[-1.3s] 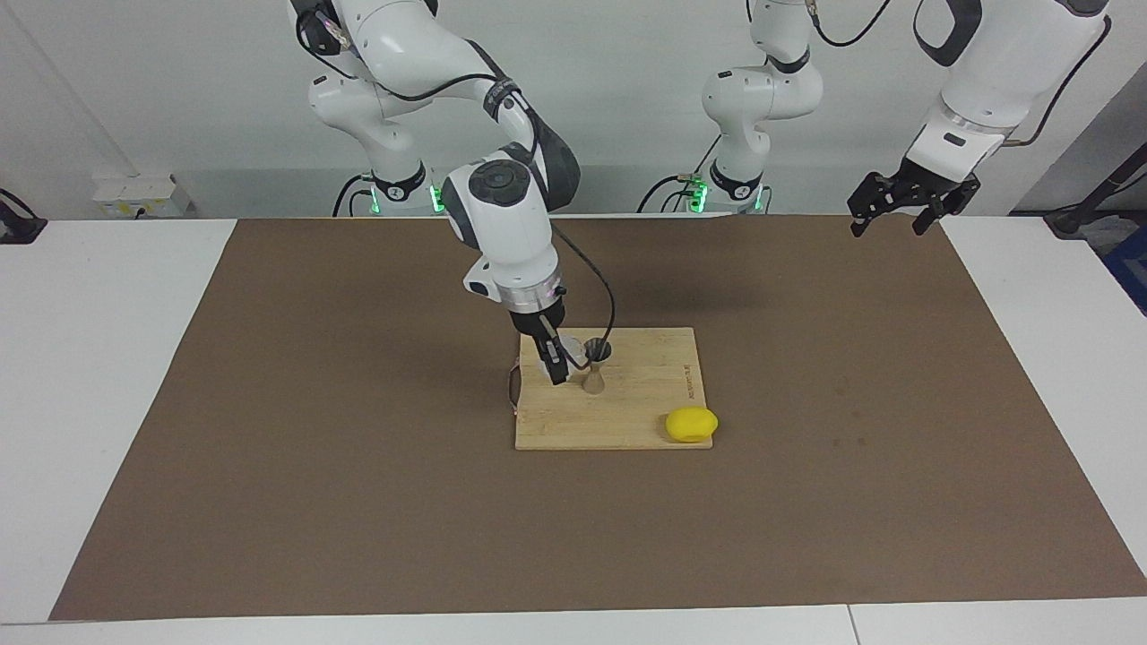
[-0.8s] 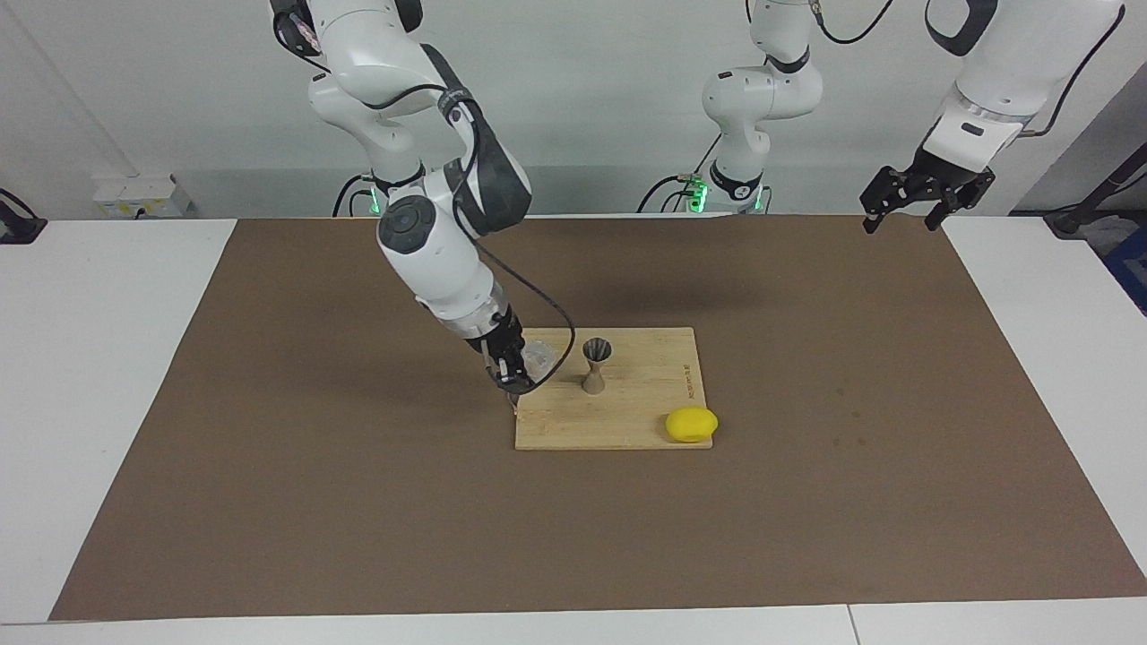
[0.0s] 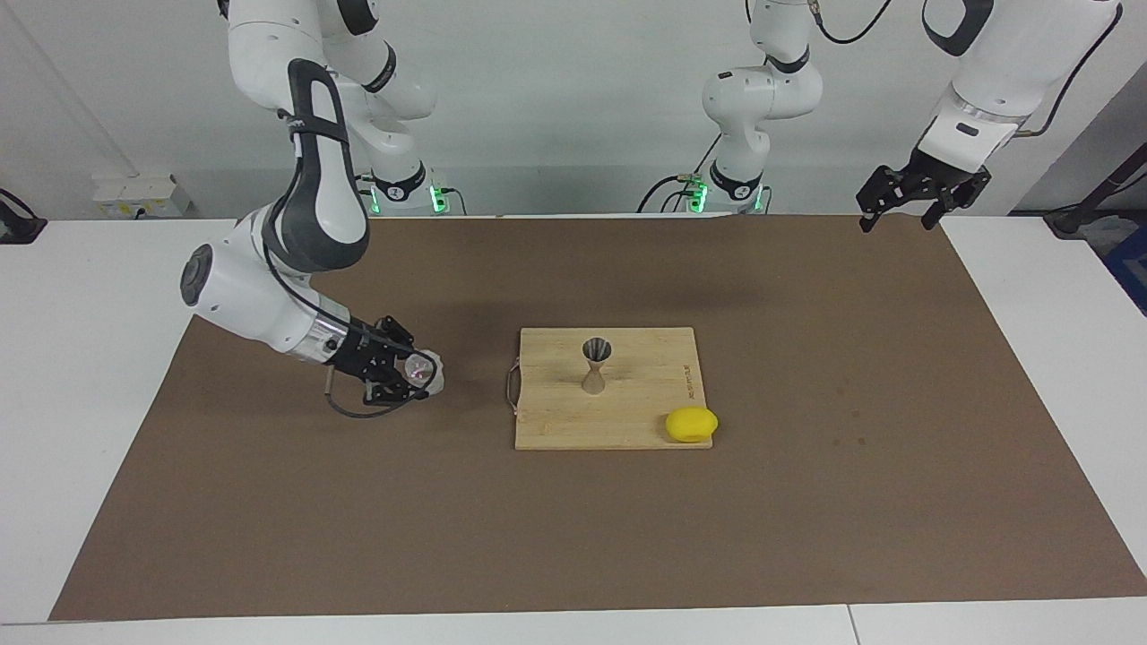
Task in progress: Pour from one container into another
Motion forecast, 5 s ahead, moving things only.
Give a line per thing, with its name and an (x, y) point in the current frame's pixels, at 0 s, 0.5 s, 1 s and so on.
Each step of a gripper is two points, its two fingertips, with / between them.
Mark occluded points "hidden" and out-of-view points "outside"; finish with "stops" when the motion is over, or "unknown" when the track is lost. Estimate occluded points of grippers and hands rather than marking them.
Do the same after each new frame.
small clear glass: (423, 371) (376, 386) (374, 410) (388, 422) stops
robot's right gripper: (428, 368)/(426, 395) (382, 384)/(377, 409) (375, 410)/(368, 435) (399, 418)/(394, 443) (384, 405)/(373, 450) (336, 389)/(334, 431) (313, 358)/(334, 390) (348, 319)/(395, 329) (369, 297)/(425, 301) (310, 293)/(371, 297) (273, 276)/(338, 283)

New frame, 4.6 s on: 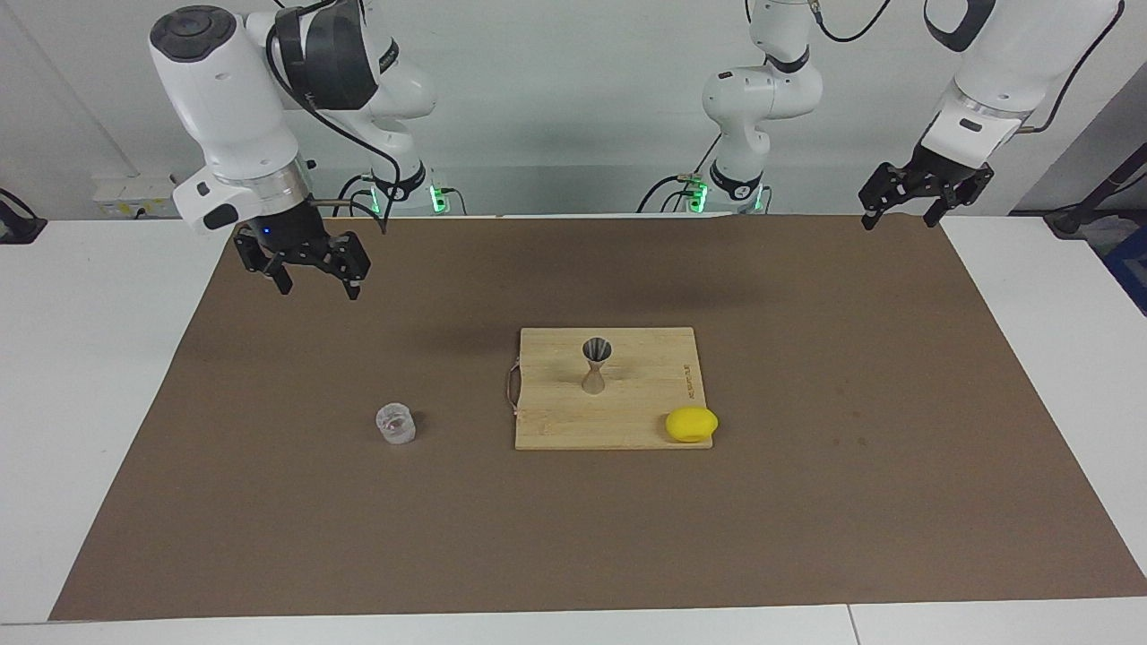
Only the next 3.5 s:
robot's right gripper: (293, 290)/(356, 295) (271, 274)/(336, 281) (270, 271)/(335, 278) (270, 270)/(335, 277) (267, 256)/(332, 264) (270, 248)/(334, 256) stops

